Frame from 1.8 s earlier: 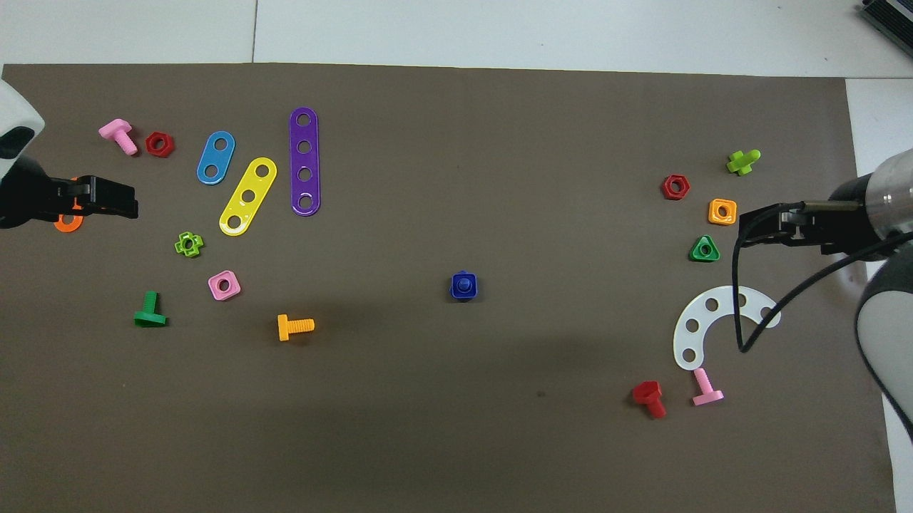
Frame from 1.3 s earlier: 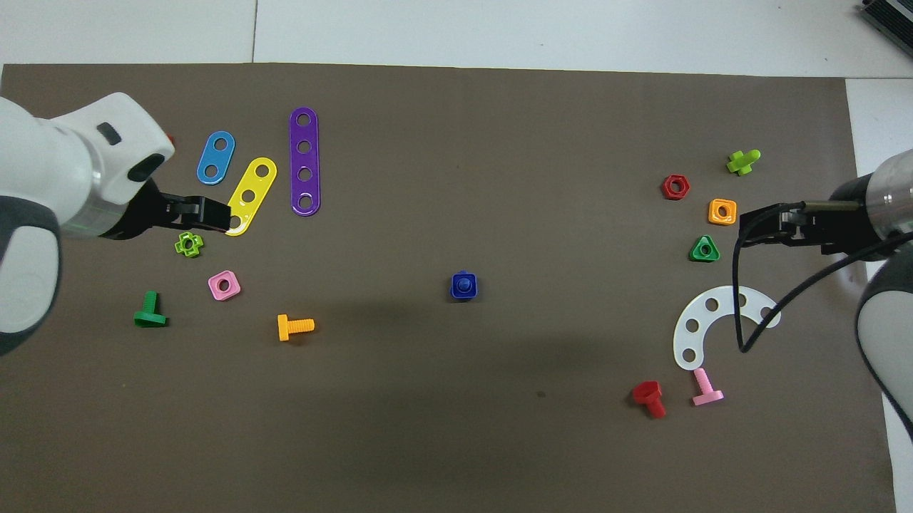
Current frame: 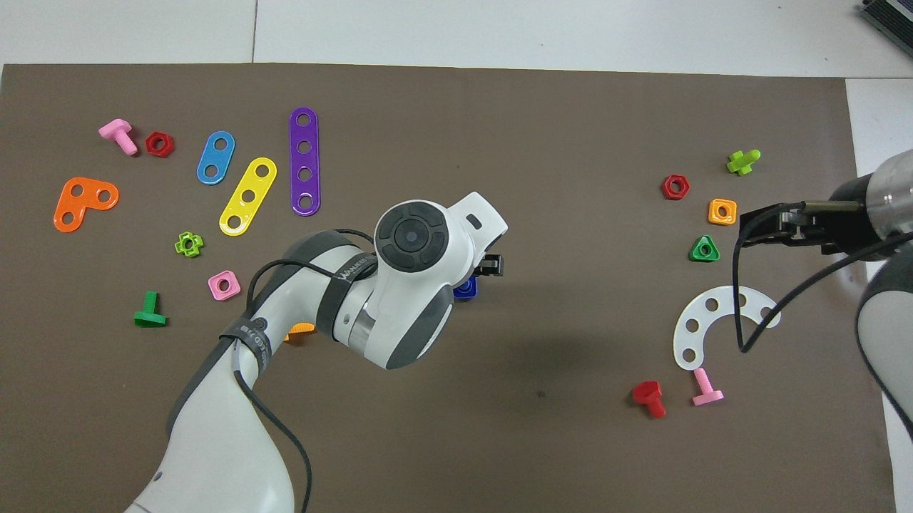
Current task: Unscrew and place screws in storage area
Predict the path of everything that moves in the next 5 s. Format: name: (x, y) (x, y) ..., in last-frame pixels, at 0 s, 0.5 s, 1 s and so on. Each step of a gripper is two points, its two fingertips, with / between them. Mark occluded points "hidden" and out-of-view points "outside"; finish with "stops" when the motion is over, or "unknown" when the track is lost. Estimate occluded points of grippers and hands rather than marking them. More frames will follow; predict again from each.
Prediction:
blue square nut: (464, 286) hidden hidden hidden hidden (354, 219) (297, 233) (284, 252) stops
robot's left gripper: (489, 277)/(443, 273) (487, 293)/(448, 288) (479, 290)/(455, 287) (478, 286)/(454, 283) (467, 253)/(440, 252) (338, 222)/(311, 224) (294, 246)/(269, 246) (289, 236)/(238, 236) (172, 255)/(110, 262) (131, 251)/(60, 258) (83, 266)/(8, 278)
robot's right gripper: (823, 244)/(746, 238) (823, 244)/(746, 238) (823, 244)/(746, 238) (825, 244)/(748, 237) (823, 244)/(746, 237) (764, 238)/(693, 235) (634, 234)/(574, 229) (538, 250)/(485, 247) (498, 266)/(453, 266) (493, 268)/(457, 268) (487, 271)/(457, 272)

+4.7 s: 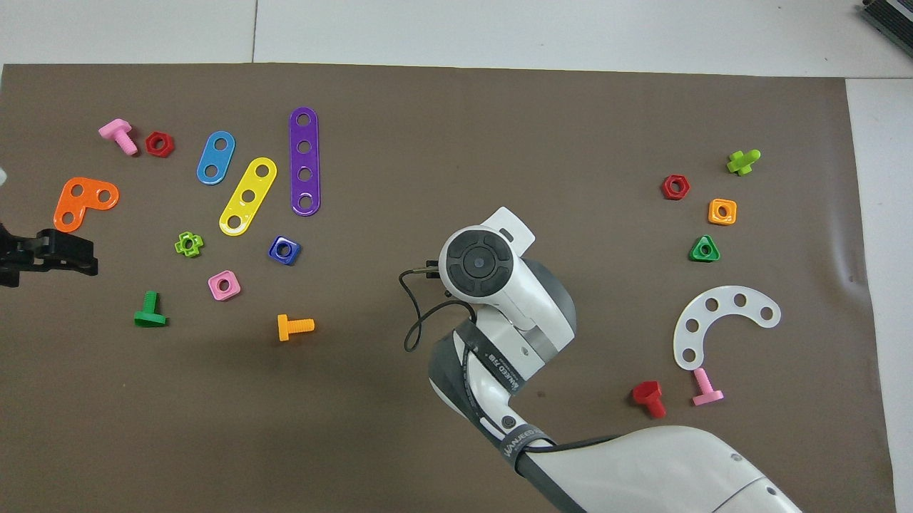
blue triangular-head screw: hidden hidden hidden (586, 238) (628, 235) (645, 244) stops
robot's left gripper: (95, 266)/(20, 277) (78, 241)/outside (93, 239)/(13, 245) (89, 251)/(7, 257) (89, 252)/(8, 258) (89, 252)/(8, 258) (87, 252)/(6, 258) (86, 252)/(5, 258) (80, 252)/outside (77, 252)/outside (59, 226)/outside
robot's right gripper: (490, 270)/(455, 270) (483, 274)/(457, 275) (484, 276)/(474, 276) (567, 241)/(556, 241) (641, 226)/(631, 226) (655, 241)/(645, 241) (682, 236)/(639, 234) (746, 213)/(684, 209) (793, 213)/(718, 208) (817, 241)/(736, 237) (811, 246)/(731, 242)

